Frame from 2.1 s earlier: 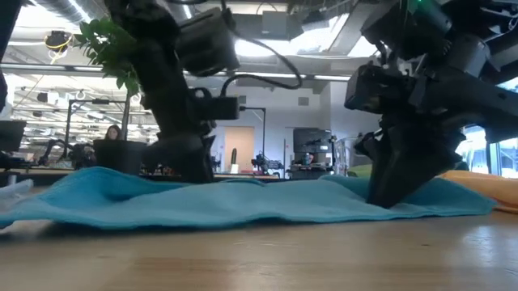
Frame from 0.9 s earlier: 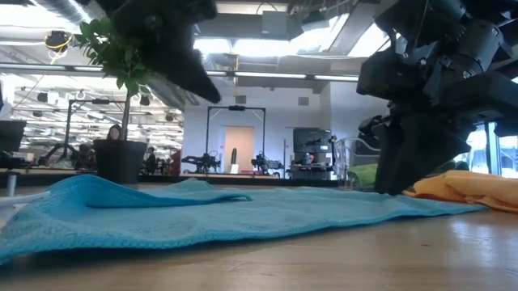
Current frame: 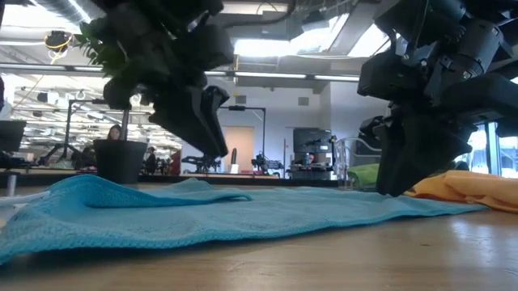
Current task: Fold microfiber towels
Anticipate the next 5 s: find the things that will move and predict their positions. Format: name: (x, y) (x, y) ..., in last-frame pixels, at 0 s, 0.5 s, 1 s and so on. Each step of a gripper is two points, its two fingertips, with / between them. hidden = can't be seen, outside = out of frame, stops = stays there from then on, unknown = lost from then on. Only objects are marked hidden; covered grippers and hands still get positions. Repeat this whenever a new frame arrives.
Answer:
blue microfiber towel: (194, 213) (194, 213) (134, 216) (166, 226) (174, 226) (230, 216) (275, 209) (275, 209) (265, 207) (256, 206) (252, 206)
robot's left gripper: (225, 156)/(218, 158) (208, 197)/(203, 200) (123, 197)/(122, 199) (100, 195)/(99, 195) (149, 161)/(144, 162) (162, 160)/(157, 161) (219, 137)/(210, 138) (243, 159)/(222, 163) (237, 202)/(213, 206) (222, 192)/(200, 194) (221, 193)/(198, 194)
robot's right gripper: (390, 193)/(380, 192) (380, 194)/(374, 190) (381, 194)/(376, 191) (296, 130)/(294, 132) (303, 203)/(301, 201) (317, 203)/(315, 198) (352, 177)/(347, 174) (371, 186)/(364, 182) (383, 202)/(376, 198) stops

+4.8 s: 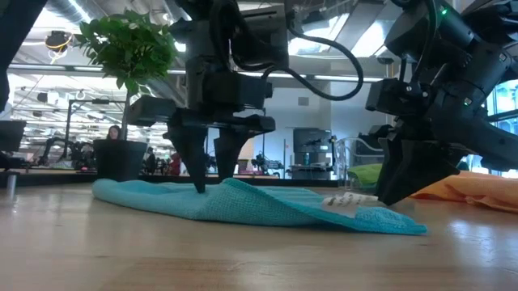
blue microfiber towel: (256, 206) (247, 205) (238, 203) (230, 197) (223, 187) (215, 178) (210, 172) (204, 170) (193, 168) (188, 165) (177, 155)
robot's left gripper: (223, 192)/(201, 193) (217, 203)/(195, 204) (209, 198)/(187, 200) (198, 193)/(192, 193) (174, 186)/(174, 186) (180, 141)/(180, 141) (167, 114)/(167, 114) (158, 111)/(158, 111) (139, 103)/(139, 103) (103, 95)/(102, 95) (70, 77)/(69, 77)
robot's right gripper: (385, 203)/(377, 199) (385, 203)/(378, 199) (385, 203)/(378, 199) (385, 203)/(378, 199) (380, 192)/(371, 190) (350, 125)/(338, 131) (356, 108)/(327, 127) (328, 141)/(303, 149) (297, 199)/(291, 178) (334, 231)/(323, 199) (345, 234)/(337, 216)

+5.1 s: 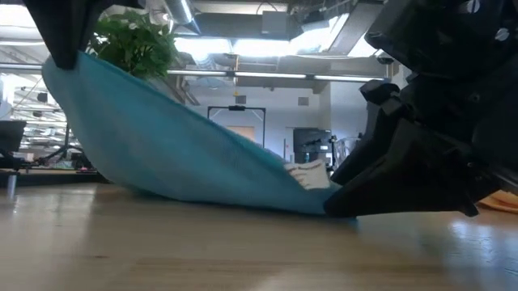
blue microfiber towel: (174, 152) (191, 149) (189, 160) (188, 172) (194, 176) (197, 180) (199, 183) (200, 186) (201, 188) (200, 188) (195, 189)
robot's left gripper: (67, 71)/(67, 71) (85, 70)/(85, 70) (101, 117)/(101, 117) (129, 133)/(129, 133) (136, 143)/(136, 143) (151, 158)/(151, 158) (152, 162)/(152, 165) (148, 165)/(148, 169) (140, 165)/(140, 169) (129, 160)/(127, 163) (97, 197)/(92, 200)
robot's right gripper: (346, 235)/(339, 221) (351, 168)/(350, 167) (306, 155)/(306, 154) (284, 161)/(284, 160) (280, 164)/(280, 163) (279, 170)/(279, 169) (279, 177)/(279, 176) (280, 175)/(280, 169) (286, 172)/(288, 163) (291, 138)/(291, 134) (307, 151)/(300, 153)

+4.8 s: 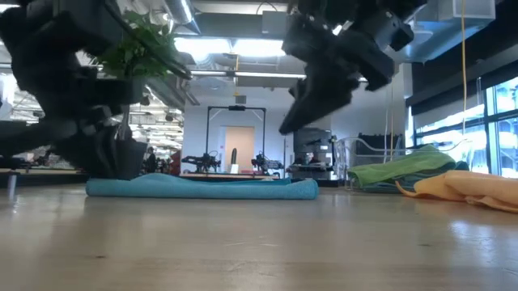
blue microfiber towel: (200, 188) (191, 191) (191, 191) (187, 194) (186, 201) (187, 204) (184, 204) (180, 204) (181, 205) (181, 205) (176, 208)
robot's left gripper: (115, 181)/(111, 185) (114, 180)/(110, 178) (120, 135)/(116, 137) (89, 200)/(88, 200) (135, 226)/(135, 226) (154, 178)/(154, 178) (82, 182)/(82, 182) (28, 196)/(27, 196) (14, 195)/(11, 196) (62, 164)/(52, 168) (98, 187)/(62, 203)
robot's right gripper: (287, 130)/(282, 132) (311, 150)/(305, 150) (299, 127)/(288, 130) (296, 187)/(286, 185) (297, 181)/(282, 176) (336, 188)/(302, 175) (267, 202)/(231, 171) (227, 253)/(213, 234) (250, 236)/(229, 214) (277, 250)/(249, 224) (273, 247)/(266, 241)

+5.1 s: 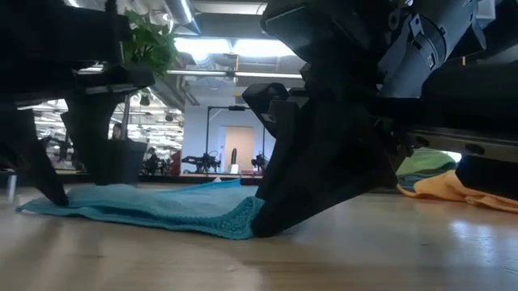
blue microfiber towel: (175, 209) (169, 209) (163, 208) (154, 204) (132, 208) (110, 212) (113, 213) (107, 216) (99, 218) stops
robot's left gripper: (101, 188)/(65, 204) (63, 196)/(50, 202) (50, 186)/(49, 186) (53, 160)/(53, 160) (13, 154)/(13, 154) outside outside outside outside outside outside
robot's right gripper: (273, 246)/(268, 242) (274, 247)/(270, 244) (274, 247)/(269, 244) (275, 249)/(249, 227) (270, 246)/(239, 216) (226, 210)/(204, 185) (186, 146)/(168, 129) (134, 220)/(123, 189) (147, 259)/(145, 255) (152, 267)/(151, 263) (154, 266)/(153, 265)

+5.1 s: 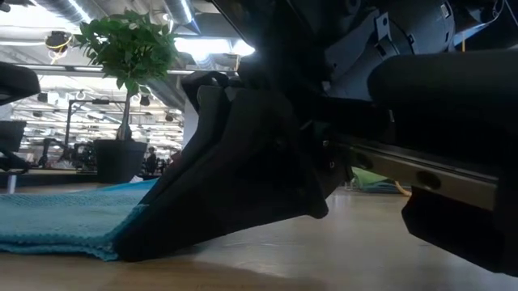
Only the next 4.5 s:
blue microfiber towel: (97, 218) (125, 196) (121, 170) (121, 156) (120, 169) (120, 183) (120, 187) stops
robot's left gripper: outside outside outside outside (38, 125)/(38, 125) (59, 158)/(59, 158) (66, 161)/(66, 161) (64, 167)/(64, 167) (82, 156)/(72, 164) (82, 143)/(71, 151)
robot's right gripper: (152, 262)/(152, 260) (158, 154)/(157, 153) (188, 121)/(187, 121) (248, 73)/(246, 72) (226, 135)/(225, 135) (219, 146)/(218, 146) (216, 160)/(216, 160) (209, 164)/(209, 164) (210, 166)/(208, 161) (212, 155)/(214, 145)

